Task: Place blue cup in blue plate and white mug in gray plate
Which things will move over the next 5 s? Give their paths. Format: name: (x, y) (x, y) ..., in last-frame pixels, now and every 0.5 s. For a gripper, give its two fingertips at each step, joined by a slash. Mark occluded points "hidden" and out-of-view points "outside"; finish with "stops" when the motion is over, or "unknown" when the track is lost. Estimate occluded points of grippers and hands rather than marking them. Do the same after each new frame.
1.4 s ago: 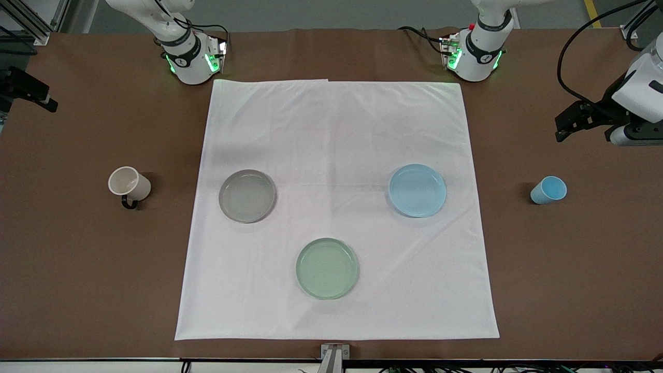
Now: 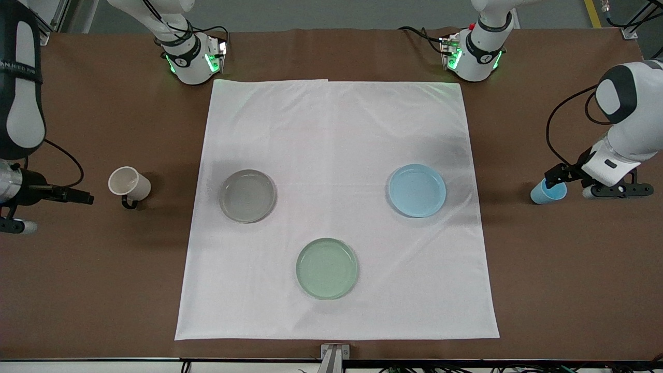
white mug with black handle: (129, 185) (129, 185) (129, 185) (129, 185) (129, 185) (128, 185) (147, 184) (182, 182) (217, 181) (238, 179) (238, 181)
blue cup: (548, 190) (548, 190) (548, 190) (546, 190) (531, 199) (474, 195) (438, 189) (429, 187) (421, 186) stops
robot's left gripper: (548, 186)/(581, 185) (553, 186)/(582, 187) (554, 185)/(578, 186) (555, 188)/(563, 188) (552, 201)/(553, 201) (481, 197)/(482, 197) (432, 182)/(433, 181) (428, 182)/(429, 182) (426, 189)/(439, 186) (461, 208)/(492, 194) (518, 200)/(556, 187)
robot's right gripper: (59, 198)/(92, 202) (95, 208)/(123, 211) (107, 202)/(134, 204) (114, 201)/(138, 202) (120, 200)/(138, 201) (128, 200)/(131, 200) (128, 201)/(131, 201) (162, 203)/(165, 203) (215, 199)/(217, 200) (240, 196)/(243, 197) (237, 197)/(239, 198)

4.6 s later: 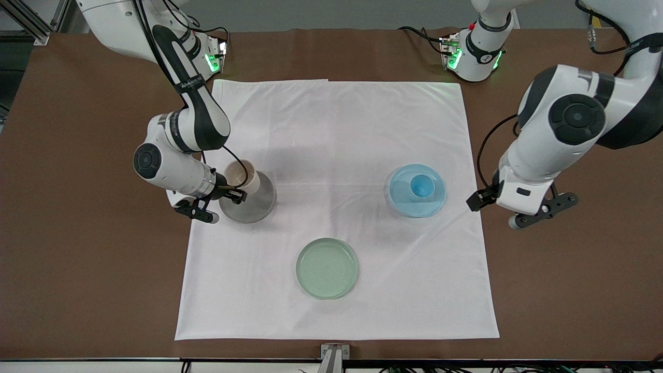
robot's left gripper: (475, 207)/(508, 192) (533, 196)/(573, 185) (577, 174)/(621, 169) (583, 148)/(627, 142) (561, 132)/(605, 129) (550, 120)/(593, 118) (552, 121)/(596, 118) stops
robot's right gripper: (240, 196)/(242, 196) (237, 198)/(240, 199) (239, 202)/(241, 203) (240, 205)/(242, 205) (228, 211)/(247, 213) (180, 217)/(208, 217) (90, 195)/(126, 198) (48, 188)/(87, 192) (51, 176)/(90, 180) (34, 161)/(73, 167) (37, 134)/(75, 138)

